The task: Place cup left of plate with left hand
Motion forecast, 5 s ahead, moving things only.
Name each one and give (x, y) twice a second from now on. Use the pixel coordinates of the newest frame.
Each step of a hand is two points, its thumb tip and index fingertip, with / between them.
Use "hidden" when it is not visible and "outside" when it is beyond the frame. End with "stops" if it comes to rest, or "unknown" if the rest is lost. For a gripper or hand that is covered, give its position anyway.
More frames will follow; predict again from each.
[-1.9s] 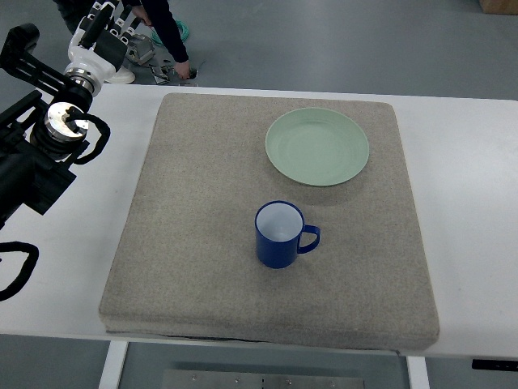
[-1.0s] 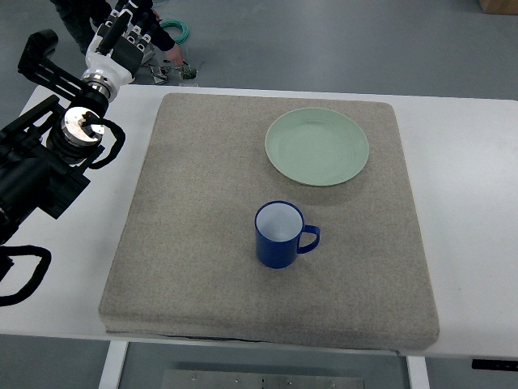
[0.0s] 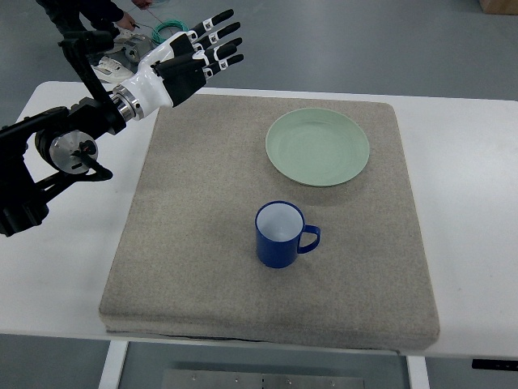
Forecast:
black and white robot hand: (236, 48)/(232, 12) (222, 116)/(234, 71) (210, 183)/(236, 130) (214, 206)/(240, 152) (217, 202)/(245, 144) (230, 219)/(258, 160) (243, 240)/(272, 181) (260, 253)/(291, 194) (271, 258)/(303, 199) (279, 258)/(308, 208) (283, 254)/(309, 218)

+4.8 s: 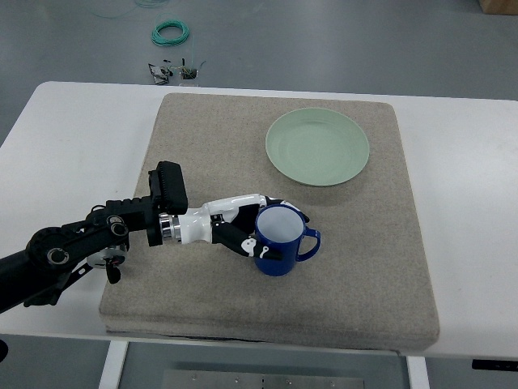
blue mug with white interior: (282, 240) (282, 236) (251, 161) (204, 118) (184, 121) (182, 130) (183, 134) stops
black and white robot hand: (282, 256)/(308, 219) (284, 251)/(309, 216) (261, 172)/(267, 134) (221, 124)/(199, 86) (201, 125)/(177, 89) (199, 132)/(176, 94) (200, 131)/(181, 88) (198, 122)/(179, 73) (182, 91)/(156, 35) outside outside

